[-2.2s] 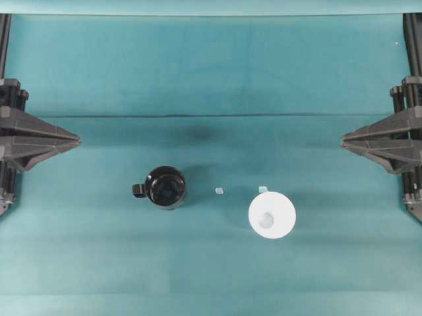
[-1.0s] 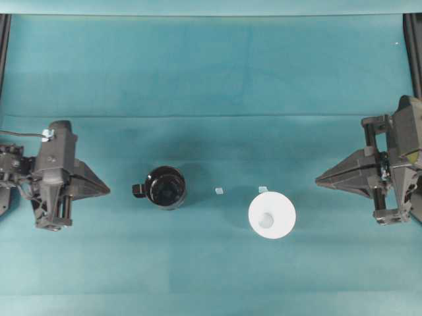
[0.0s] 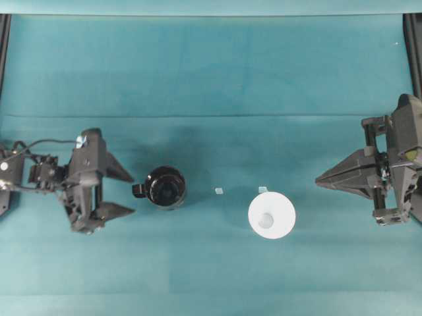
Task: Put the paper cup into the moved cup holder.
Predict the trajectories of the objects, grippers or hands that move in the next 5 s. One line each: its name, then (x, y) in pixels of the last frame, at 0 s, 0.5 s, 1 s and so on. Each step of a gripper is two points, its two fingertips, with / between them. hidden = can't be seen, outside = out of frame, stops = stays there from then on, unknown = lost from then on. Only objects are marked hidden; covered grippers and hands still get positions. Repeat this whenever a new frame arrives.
black cup holder with handle: (164, 188) (164, 188) (164, 188) (164, 186) (176, 186) (205, 184) (220, 179) (227, 180) (223, 182) (217, 184) (217, 184)
robot's left gripper: (133, 176)/(134, 214) (140, 168)/(142, 205) (145, 171)/(147, 205) (144, 183)/(145, 194) (151, 183)/(151, 194) (181, 179)/(181, 191) (198, 167)/(199, 178) (203, 172)/(203, 183) (197, 181)/(197, 192) (199, 169)/(200, 203) (196, 167)/(197, 204)

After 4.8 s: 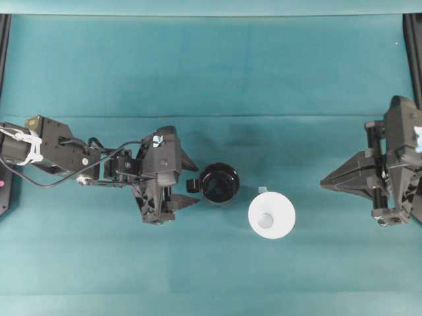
white paper cup: (272, 215) (272, 215) (272, 215) (265, 205) (259, 196) (253, 187) (226, 174) (219, 179) (220, 181) stops
robot's left gripper: (199, 167)/(200, 203) (176, 168)/(177, 205) (150, 171)/(152, 208) stops
robot's right gripper: (326, 184)/(326, 182) (306, 194)/(308, 181) (277, 214)/(290, 175) (273, 215)/(286, 182) (283, 197)/(283, 197) (259, 166)/(259, 165) (235, 154)/(235, 154) (228, 160)/(228, 160) (227, 164)/(228, 163) (222, 174)/(233, 155) (221, 177)/(237, 150)

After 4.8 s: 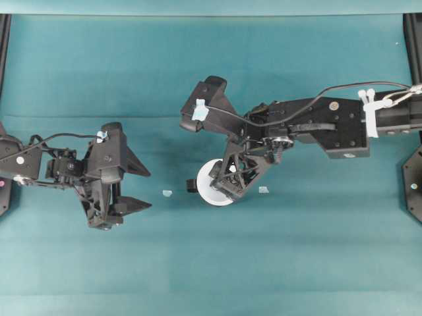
robot's right gripper: (221, 178)/(236, 151) (232, 180)/(247, 151) (260, 184)/(270, 153) (280, 197)/(284, 164) (291, 208)/(293, 174) (297, 209)/(298, 174) stops

